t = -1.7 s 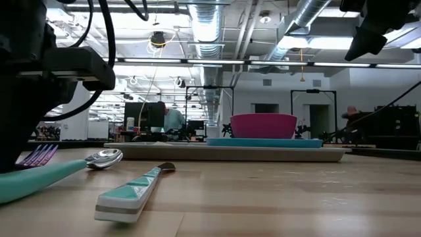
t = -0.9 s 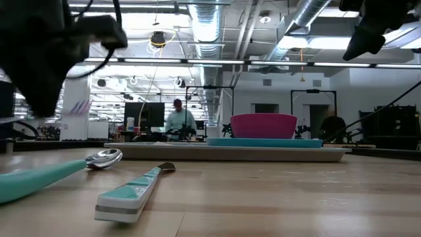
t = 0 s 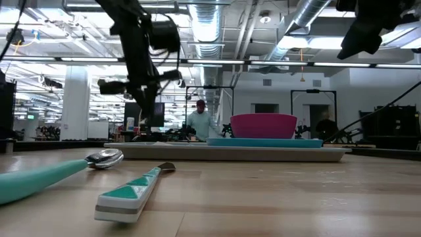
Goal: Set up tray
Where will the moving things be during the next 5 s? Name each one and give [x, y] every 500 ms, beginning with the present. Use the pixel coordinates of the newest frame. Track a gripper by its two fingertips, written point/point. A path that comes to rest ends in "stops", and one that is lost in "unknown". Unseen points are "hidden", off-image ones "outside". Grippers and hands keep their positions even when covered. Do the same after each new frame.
purple metallic fork: [146, 125] [157, 142] stops
robot's left gripper: [153, 118]/[153, 118] [155, 148]/[155, 147] [151, 144]/[159, 143] [166, 87]/[176, 81] [113, 55]/[132, 44] [67, 121]/[97, 111] [60, 135]/[90, 126] [33, 158]/[72, 152] [51, 123]/[86, 118] [51, 148]/[89, 143] [26, 199]/[71, 195]
robot's right gripper: [343, 49]/[341, 57] [339, 52]/[338, 60] [339, 51]/[337, 60] [339, 51]/[337, 60] [339, 51]/[338, 60] [339, 51]/[338, 60] [340, 52]/[338, 60] [346, 55]/[343, 63] [349, 57]/[346, 65] [349, 57]/[346, 64] [349, 53]/[345, 61]

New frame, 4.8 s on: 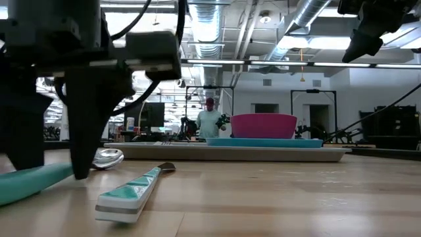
spoon with teal handle: [54, 174] [55, 173] [150, 100] [174, 100] [173, 121] [170, 139] [169, 143] stops
robot's left gripper: [33, 185]/[76, 180] [49, 198]/[61, 197] [160, 102]/[166, 101] [178, 102]/[181, 102] [175, 122]/[178, 122] [164, 144]/[168, 144] [167, 144]/[171, 144] [162, 144]/[175, 143] [191, 110]/[204, 107] [192, 46]/[214, 37] [183, 110]/[218, 101]

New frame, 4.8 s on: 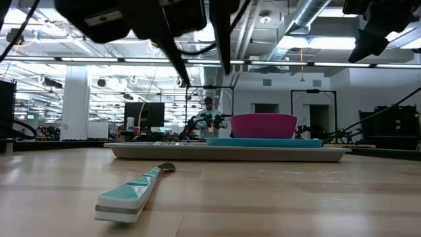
knife with teal and white handle: [134, 193] [134, 193] [134, 193] [134, 193] [149, 171] [180, 117] [204, 81] [202, 97] [193, 100] [182, 128] [180, 139]
robot's left gripper: [194, 82]/[226, 72] [143, 115]/[180, 110] [133, 165]/[174, 160] [117, 207]/[164, 204] [137, 209]/[143, 209] [177, 87]/[180, 87] [207, 86]/[209, 86] [207, 100]/[208, 100] [199, 103]/[201, 103] [181, 129]/[182, 129] [181, 139]/[183, 139]
robot's right gripper: [355, 53]/[351, 61] [358, 52]/[353, 61] [357, 52]/[352, 61] [356, 51]/[351, 60] [356, 51]/[351, 60] [356, 51]/[351, 60] [356, 51]/[351, 60] [357, 50]/[352, 59] [356, 47]/[352, 56] [358, 44]/[353, 54] [353, 41]/[349, 50]

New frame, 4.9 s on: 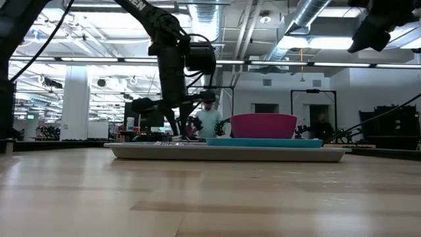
robot's left gripper: [182, 139]/[183, 139] [180, 141]/[185, 140] [187, 134]/[192, 133] [236, 40]/[240, 36] outside outside outside outside outside outside outside
robot's right gripper: [355, 43]/[351, 52] [352, 39]/[348, 49] [352, 39]/[348, 49] outside/[365, 13] outside outside [356, 8]/[344, 20] [338, 50]/[332, 58] stops

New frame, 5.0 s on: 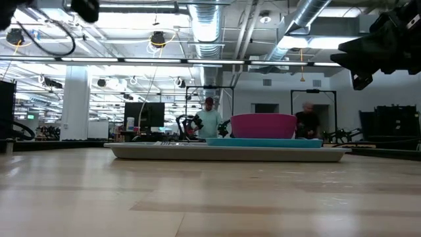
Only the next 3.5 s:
robot's left gripper: outside outside [73, 29]/[65, 23] stops

